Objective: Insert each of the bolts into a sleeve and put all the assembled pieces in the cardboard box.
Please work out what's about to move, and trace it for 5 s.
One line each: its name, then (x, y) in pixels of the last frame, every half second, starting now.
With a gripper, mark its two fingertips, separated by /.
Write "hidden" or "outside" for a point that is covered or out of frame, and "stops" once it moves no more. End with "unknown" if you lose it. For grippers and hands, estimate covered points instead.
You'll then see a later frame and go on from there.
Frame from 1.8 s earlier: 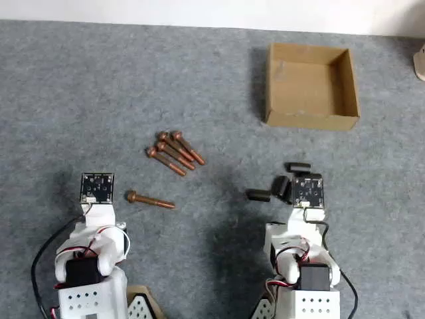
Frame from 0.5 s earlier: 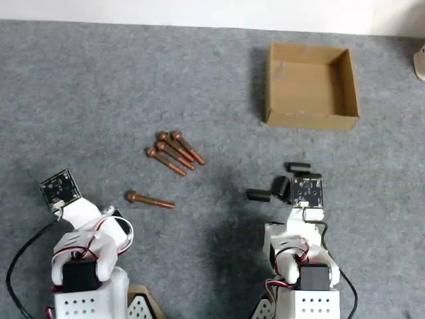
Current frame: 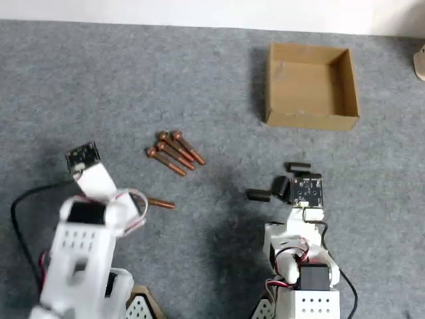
copper-colored bolt: (151, 200) (151, 200) (151, 200) (151, 200) (151, 200) (151, 200) (148, 205) (146, 210) (135, 220) stops
left gripper: (120, 207)/(126, 203) (125, 207)/(130, 203) (125, 211)/(130, 204) (124, 213)/(132, 193) (124, 213)/(133, 184) (125, 213)/(133, 184) (127, 214)/(133, 193) (130, 214)/(133, 202) (120, 223)/(123, 212) stops
right gripper: (287, 223)/(292, 223) (287, 223)/(292, 223) (287, 223)/(292, 223) (287, 223)/(292, 223) (287, 223)/(292, 223) (287, 223)/(292, 223) (287, 223)/(292, 223) (287, 223)/(292, 223) (280, 190)/(287, 189) (282, 185)/(288, 181) (280, 206)/(286, 198)

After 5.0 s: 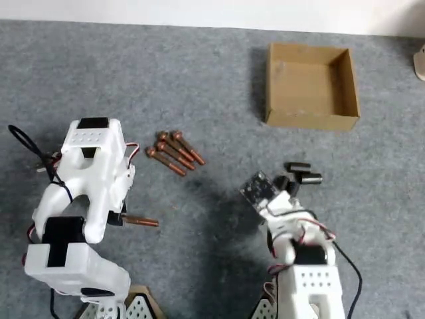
copper-colored bolt: (133, 220) (133, 220) (133, 220) (133, 220) (133, 220) (134, 222) (134, 228) (139, 198) (150, 157) hidden hidden
black sleeve: hidden hidden (258, 195) (258, 195) hidden hidden hidden hidden (248, 180) (240, 176) (232, 172)
left gripper: (120, 223)/(122, 213) (120, 223)/(122, 213) (120, 223)/(122, 213) (120, 223)/(122, 213) (120, 223)/(122, 213) (119, 225)/(122, 214) (117, 228)/(123, 217) (124, 195)/(132, 185) (144, 145)/(154, 138) (160, 134)/(171, 130) (173, 132)/(185, 127)
right gripper: (280, 206)/(286, 198) (273, 207)/(281, 189) (266, 208)/(275, 181) (261, 204)/(266, 180) (254, 202)/(255, 184) (254, 202)/(257, 190) (253, 203)/(260, 193) (247, 193)/(258, 188) (241, 180)/(254, 176) (234, 175)/(247, 171) (225, 172)/(238, 167)

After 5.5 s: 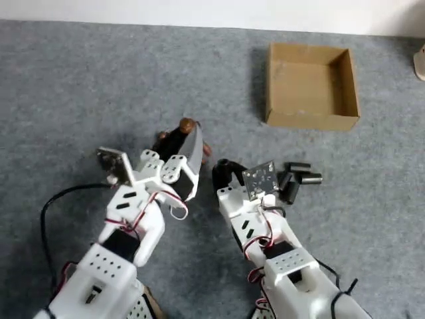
copper-colored bolt: (188, 137) (179, 141) (176, 139) (177, 142) (177, 144) (173, 142) (174, 144) (179, 148) (181, 152) (195, 142) (194, 138)
black sleeve: (224, 169) (220, 167) (211, 165) (205, 167) (199, 169) (198, 169) (199, 168) (199, 168) (200, 168) (205, 167) (208, 164)
left gripper: (185, 130)/(198, 125) (177, 134)/(189, 128) (173, 131)/(187, 124) (172, 133)/(187, 128) (172, 136)/(187, 131) (168, 133)/(183, 128) (169, 135)/(184, 130) (173, 140)/(188, 135) (175, 144)/(190, 139) (182, 156)/(207, 158) (177, 160)/(226, 173)
right gripper: (217, 168)/(230, 163) (214, 167)/(226, 161) (204, 163)/(216, 157) (198, 165)/(210, 159) (193, 166)/(204, 160) (191, 166)/(203, 160) (192, 165)/(205, 159) (193, 165)/(205, 159) (193, 165)/(205, 159) (198, 164)/(211, 156) (199, 167)/(209, 154)

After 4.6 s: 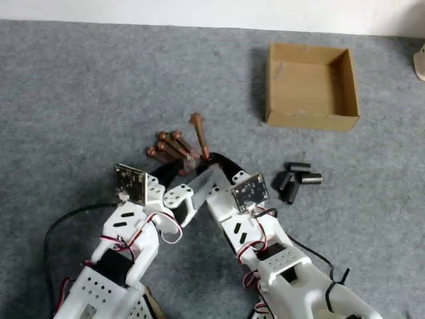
copper-colored bolt: (201, 137) (193, 139) (192, 138) (191, 147) (189, 171) stops
black sleeve: (207, 166) (208, 163) (208, 159) (207, 156) (207, 156) hidden (199, 206) (199, 206) (199, 206) hidden hidden
left gripper: (185, 161)/(216, 165) (175, 160)/(228, 175) (174, 159)/(229, 174) (173, 158)/(228, 174) (172, 158)/(228, 174) (157, 155)/(214, 164) (148, 177)/(204, 182) (124, 180)/(178, 172) (101, 183)/(152, 162) (91, 185)/(142, 158) (91, 185)/(142, 158)
right gripper: (200, 163)/(212, 155) (199, 168)/(208, 154) (199, 167)/(210, 150) (198, 168)/(210, 151) (200, 169)/(212, 155) (207, 187)/(218, 179) (238, 214)/(255, 206) (226, 211)/(246, 206) (215, 208)/(237, 205) (199, 206)/(223, 205) (192, 206)/(211, 205)

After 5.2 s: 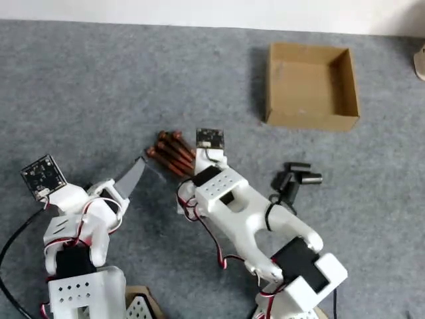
left gripper: (91, 185)/(142, 158) (99, 181)/(154, 182) (112, 178)/(158, 208) (138, 176)/(138, 232) (158, 173)/(151, 228) (177, 169)/(165, 224) (193, 166)/(176, 220) (194, 168)/(179, 216) (195, 169)/(184, 204) (196, 170)/(190, 188) (199, 170)/(194, 180)
right gripper: (193, 206)/(208, 205) (222, 191)/(236, 192) (246, 180)/(258, 182) (249, 182)/(262, 186) (252, 178)/(265, 182) (255, 174)/(267, 178) (258, 171)/(270, 175) stops

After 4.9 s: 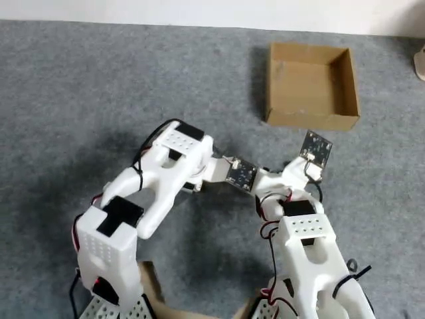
copper-colored bolt: hidden hidden hidden hidden (175, 141) (160, 142) (164, 136) (181, 127) (196, 128) (199, 131) (200, 129)
black sleeve: (266, 175) hidden (256, 179) (255, 159) (255, 139) (247, 142) (227, 151) (217, 155) (215, 159) (214, 161) hidden
left gripper: (197, 170)/(193, 180) (205, 167)/(200, 178) (195, 153)/(195, 165) (183, 143)/(189, 152) (170, 133)/(184, 140) (153, 132)/(169, 133) (159, 128)/(175, 127) (178, 118)/(192, 115) (194, 119)/(208, 116) (196, 122)/(211, 119) (198, 121)/(212, 118)
right gripper: (260, 171)/(272, 175) (259, 173)/(271, 177) (250, 177)/(263, 178) (249, 158)/(263, 158) (248, 140)/(262, 138) (240, 144)/(254, 142) (220, 153)/(234, 150) (210, 157)/(224, 153) (208, 162)/(221, 157) (207, 163)/(221, 159) (200, 168)/(213, 163)

